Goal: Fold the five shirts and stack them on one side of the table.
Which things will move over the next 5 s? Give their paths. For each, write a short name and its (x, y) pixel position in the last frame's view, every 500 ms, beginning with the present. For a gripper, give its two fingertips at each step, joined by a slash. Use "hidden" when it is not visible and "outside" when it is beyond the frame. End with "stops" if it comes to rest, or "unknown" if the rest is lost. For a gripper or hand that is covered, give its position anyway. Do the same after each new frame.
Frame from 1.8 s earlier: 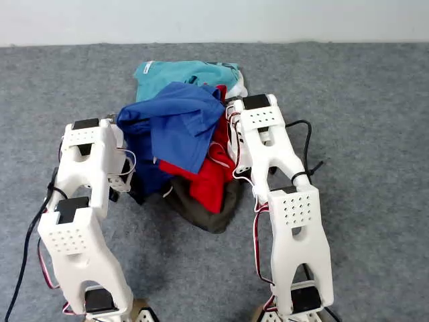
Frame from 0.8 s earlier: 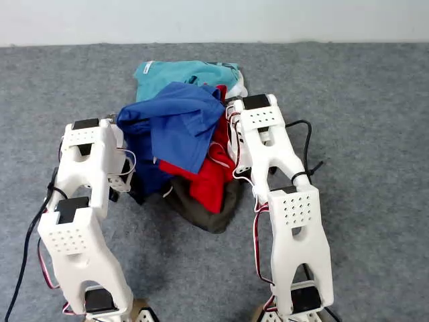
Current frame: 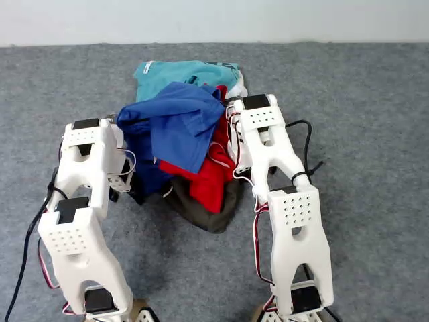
blue shirt: (168, 134) (168, 134) (168, 134) (168, 134) (168, 134) (166, 135) (157, 140) (149, 144) (142, 148) (144, 151) (145, 153)
left gripper: (140, 204)/(115, 201) (140, 204)/(115, 201) (140, 204)/(115, 201) (140, 204)/(115, 201) (140, 204)/(115, 201) (139, 201)/(113, 198) (135, 188)/(104, 184) (131, 174)/(95, 170) (132, 164)/(92, 159) (152, 165)/(114, 159) (172, 167)/(137, 159)
right gripper: (248, 180)/(272, 174) (248, 180)/(272, 174) (248, 180)/(272, 174) (248, 180)/(272, 174) (248, 180)/(272, 174) (250, 180)/(273, 174) (260, 180)/(279, 176) (270, 181)/(284, 178) (278, 184)/(289, 182) (279, 196)/(288, 194) (280, 209)/(287, 206)

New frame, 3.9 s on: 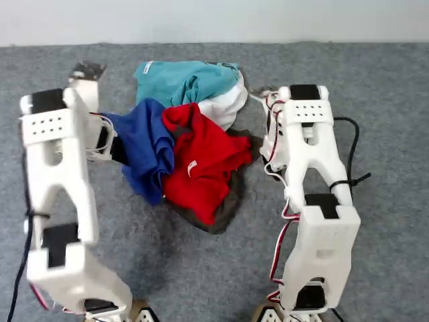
blue shirt: (142, 148) (143, 150) (145, 153) (146, 156) (123, 151) (83, 151) (39, 152) (36, 175) (30, 197) (27, 205) (27, 205)
red shirt: (202, 161) (202, 161) (202, 161) (202, 161) (127, 141) (71, 136) (19, 134) (40, 170) (41, 184) (37, 184) (37, 184)
left gripper: (128, 164)/(87, 159) (148, 165)/(110, 159) (168, 166)/(133, 159) (188, 168)/(156, 160) (103, 130)/(92, 127) (50, 123)/(44, 121) (6, 123)/(0, 122) (36, 133)/(7, 133) (105, 138)/(61, 132) (165, 147)/(128, 135) (172, 146)/(149, 136)
right gripper: (278, 181)/(289, 179) (279, 194)/(288, 191) (280, 206)/(288, 204) (280, 219)/(287, 216) (278, 223)/(285, 220) stops

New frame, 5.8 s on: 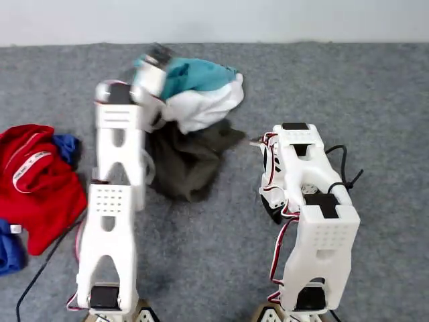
dark olive shirt: (186, 156) (104, 135) (37, 151) (43, 184) (40, 189) (38, 192) stops
teal shirt: (178, 84) (101, 79) (44, 87) (54, 139) (51, 139) stops
white printed shirt: (197, 107) (177, 109) (171, 113) (171, 113) (171, 113) (172, 115) (173, 116) (173, 117) (173, 117) (174, 115) (178, 119)
left gripper: (151, 131)/(145, 127) (57, 96)/(50, 94) outside outside (88, 112)/(64, 107) (130, 134)/(106, 125) (168, 148)/(147, 138) (166, 133)/(150, 124) (179, 130)/(157, 119) (189, 134)/(167, 124) (177, 128)/(170, 124)
right gripper: (278, 224)/(285, 221) (278, 224)/(285, 221) (278, 224)/(285, 221) (278, 224)/(285, 221) (278, 224)/(285, 221) (278, 224)/(285, 221) (278, 224)/(285, 221) (278, 224)/(285, 221) (278, 224)/(285, 221) (278, 224)/(285, 221) (281, 215)/(288, 212)

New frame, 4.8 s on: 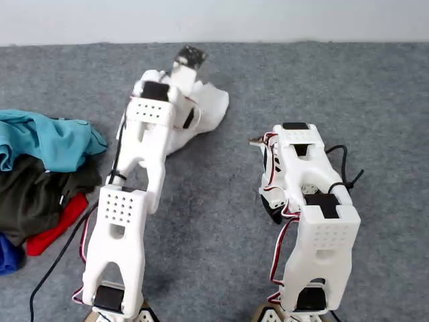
white printed shirt: (175, 112) (183, 129) (190, 150) (203, 189) (213, 219) (211, 219) (210, 219) (210, 220) (207, 210) (209, 149) (238, 126)
left gripper: (181, 131)/(174, 127) (172, 124)/(165, 119) (182, 140)/(175, 136) (204, 170)/(189, 162) (192, 172)/(167, 161) (151, 165)/(121, 155) (119, 160)/(84, 151) stops
right gripper: (278, 224)/(285, 221) (284, 201)/(292, 199) (288, 176)/(297, 173) (290, 162)/(298, 159) (275, 165)/(285, 161) (237, 173)/(251, 165) (207, 179)/(224, 169) (210, 189)/(221, 182) (208, 170)/(216, 165) (221, 108)/(234, 100) (270, 84)/(284, 77)

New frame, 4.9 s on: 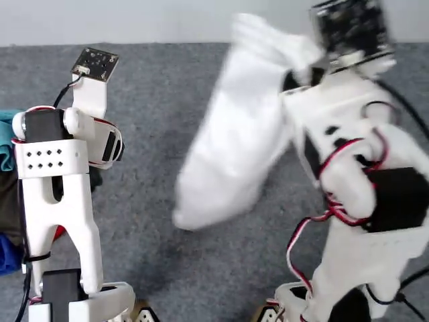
white printed shirt: (241, 119) (226, 154) (161, 148) (216, 169) (225, 176) (225, 176) (226, 178) (228, 179) (228, 180) (228, 179) (216, 181)
left gripper: (120, 160)/(84, 151) (123, 170)/(87, 161) (123, 170)/(87, 161) (123, 170)/(87, 161) (163, 176)/(130, 168) (156, 187)/(132, 175) (154, 197)/(135, 185) (152, 206)/(138, 195) (153, 210)/(141, 200) (148, 205)/(141, 201) (140, 175)/(134, 171)
right gripper: (286, 80)/(302, 73) (205, 96)/(214, 91) (186, 71)/(194, 65) (276, 119)/(284, 117) (289, 154)/(308, 150) (289, 154)/(308, 150) (289, 154)/(308, 150) (289, 154)/(308, 150) (289, 165)/(308, 161) (289, 164)/(308, 160) (260, 147)/(278, 142)

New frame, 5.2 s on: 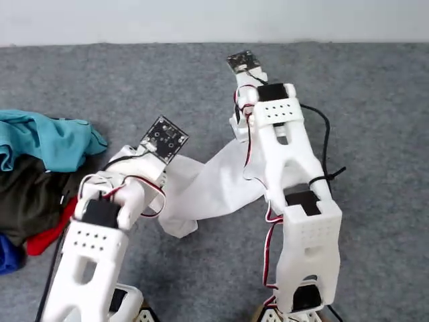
white printed shirt: (212, 181) (185, 165) (182, 131) (189, 153) (196, 176) (198, 180) (198, 180) (197, 180) (202, 176) (208, 182) (211, 188)
left gripper: (137, 163)/(131, 159) (107, 106)/(99, 102) (133, 21)/(121, 19) (139, 106)/(128, 101) (144, 190)/(135, 184) (145, 211)/(137, 203) stops
right gripper: (249, 141)/(266, 135) (248, 142)/(265, 135) (253, 146)/(271, 140) (255, 143)/(272, 137) (256, 141)/(273, 135) (221, 148)/(238, 140) (210, 157)/(226, 148) (214, 156)/(222, 151) (238, 140)/(245, 137) (253, 156)/(260, 153) (255, 180)/(262, 176)

